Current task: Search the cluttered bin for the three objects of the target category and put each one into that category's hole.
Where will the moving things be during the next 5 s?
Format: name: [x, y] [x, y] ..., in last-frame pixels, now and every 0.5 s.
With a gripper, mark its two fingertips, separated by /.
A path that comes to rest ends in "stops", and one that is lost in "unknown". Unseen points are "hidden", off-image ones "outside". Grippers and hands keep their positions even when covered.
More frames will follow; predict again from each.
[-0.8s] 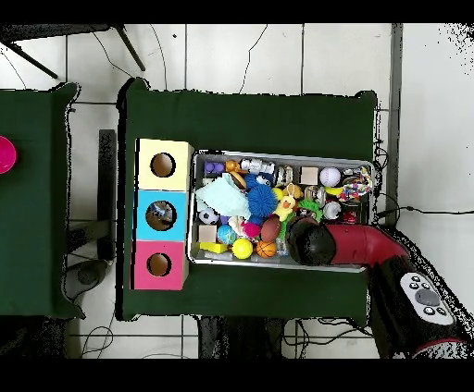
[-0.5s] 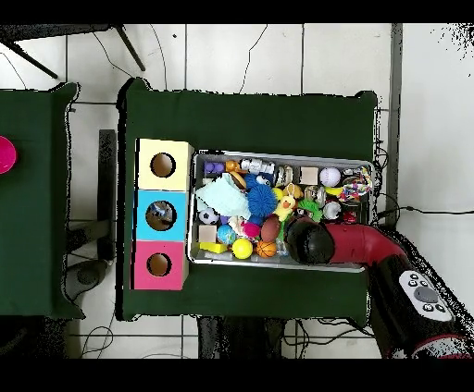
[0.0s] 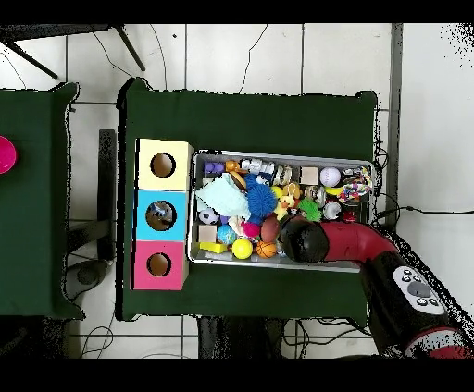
blue spiky ball: [261, 200] [261, 200] [261, 200] [259, 199] [258, 197] [255, 193] [251, 188] [248, 186] [248, 186] [253, 189] [259, 200]
yellow plush duck: [286, 204] [286, 205] [286, 206] [284, 206] [282, 205] [276, 205] [264, 202] [255, 202] [254, 202] [271, 205] [288, 217]
brown toy football: [270, 229] [267, 230] [265, 231] [257, 231] [252, 230] [243, 225] [228, 219] [220, 221] stops
light blue cloth: [223, 196] [223, 196] [223, 196] [222, 195] [221, 195] [220, 193] [214, 191] [210, 189] stops
green spiky ball: hidden hidden hidden [273, 223] [269, 221] [258, 216] [244, 209] [232, 206] [230, 206] hidden [270, 223]
pink pompom: [250, 229] [248, 229] [247, 229] [241, 229] [238, 228] [235, 226] [235, 227] hidden hidden hidden hidden
white knotted rope toy: [238, 224] [237, 224] [236, 224] [233, 223] [231, 223] [229, 220] hidden hidden hidden hidden hidden
gripper: [285, 228]/[289, 215] [281, 219]/[281, 219] [280, 221]/[280, 221] [273, 223]/[273, 223] [268, 221]/[268, 221] [259, 216]/[259, 216] [244, 202]/[244, 202] [229, 202]/[229, 202] [227, 202]/[227, 202] [221, 205]/[226, 193] [217, 204]/[222, 191]

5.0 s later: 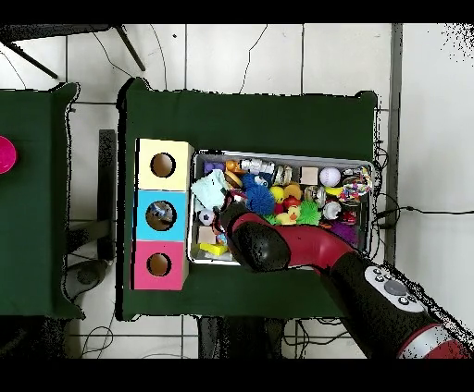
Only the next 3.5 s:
gripper: [217, 204]/[222, 191] [224, 199]/[230, 185] [243, 225]/[246, 211] [280, 237]/[282, 222] [310, 239]/[314, 224] [320, 245]/[325, 232] [297, 236]/[302, 223] [288, 225]/[292, 212]

